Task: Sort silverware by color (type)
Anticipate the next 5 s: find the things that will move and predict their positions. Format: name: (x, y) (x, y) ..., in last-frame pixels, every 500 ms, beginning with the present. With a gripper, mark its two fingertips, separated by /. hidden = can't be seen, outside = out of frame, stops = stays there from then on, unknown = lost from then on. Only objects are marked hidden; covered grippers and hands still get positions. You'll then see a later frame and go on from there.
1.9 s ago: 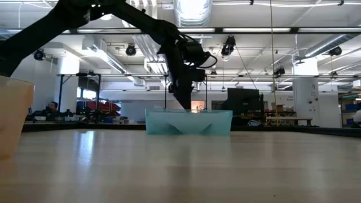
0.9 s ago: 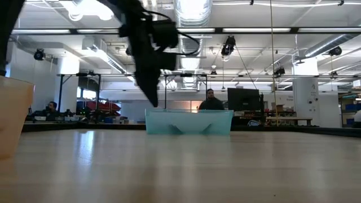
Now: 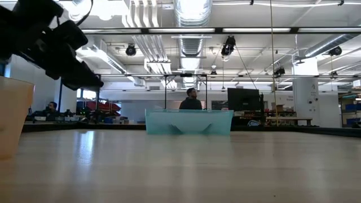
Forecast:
robot's left gripper: (101, 86)/(96, 81) (103, 80)/(99, 76) (107, 71)/(103, 67) (96, 57)/(91, 53) (94, 41)/(89, 36) (95, 44)/(90, 39) (96, 47)/(91, 43) (96, 50)/(92, 46) (96, 52)/(92, 48) (97, 54)/(92, 51) (97, 56)/(93, 52)
robot's right gripper: outside outside outside outside outside outside outside outside (260, 25)/(260, 29) (286, 43)/(284, 47) (282, 40)/(280, 44)

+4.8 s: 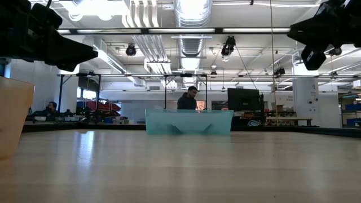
robot's right gripper: (286, 39)/(284, 44) (279, 48)/(278, 50) (282, 67)/(283, 66) (288, 73)/(289, 71) (292, 83)/(293, 82) stops

